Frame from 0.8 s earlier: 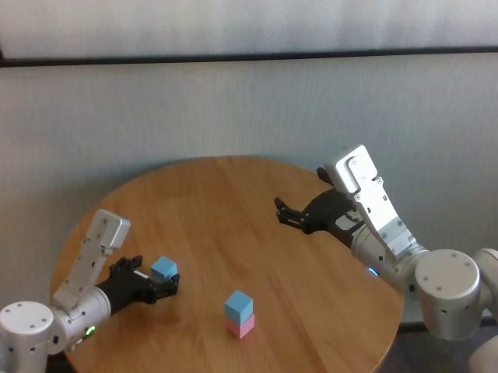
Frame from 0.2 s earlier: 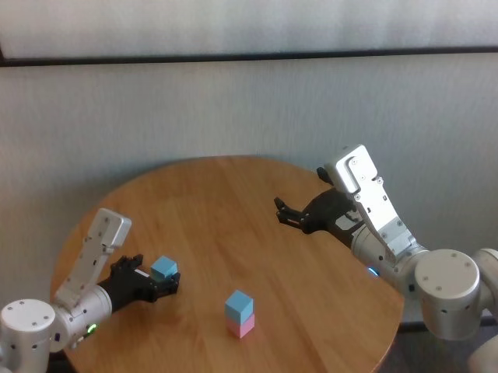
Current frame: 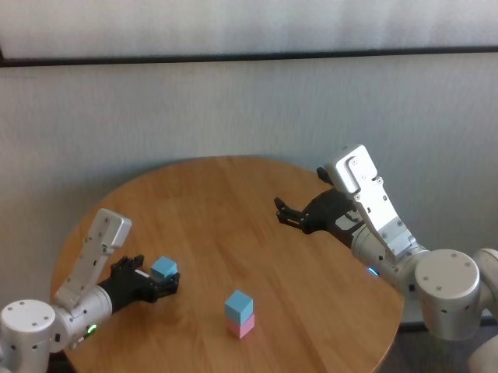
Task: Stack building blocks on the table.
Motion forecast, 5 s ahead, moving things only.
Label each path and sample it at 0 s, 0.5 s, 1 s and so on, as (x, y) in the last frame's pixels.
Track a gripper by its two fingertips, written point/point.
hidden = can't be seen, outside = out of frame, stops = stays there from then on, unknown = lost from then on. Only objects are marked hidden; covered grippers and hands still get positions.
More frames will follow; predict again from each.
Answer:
light blue cube: (164, 270) (163, 268) (167, 271) (171, 273) (183, 270) (202, 266) (222, 274) (232, 284) (237, 291) stops
robot's left gripper: (143, 256)/(176, 272) (148, 258)/(171, 270) (154, 259)/(169, 267) (164, 260)/(177, 269) (180, 259)/(193, 269) (200, 256)/(213, 268) (222, 267)/(233, 279) (233, 277)/(244, 290) (238, 282)/(250, 295) stops

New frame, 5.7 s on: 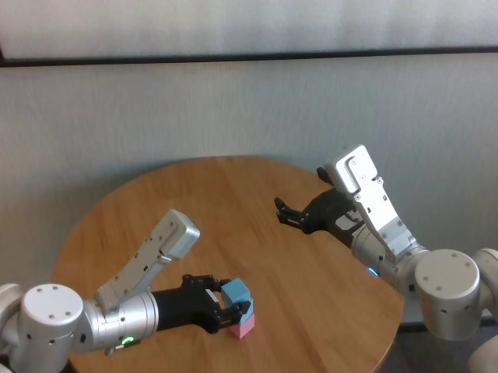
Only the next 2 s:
robot's left gripper: (233, 280)/(250, 300) (228, 276)/(253, 306) (220, 278)/(248, 312) (206, 282)/(233, 316) (167, 258)/(200, 289)

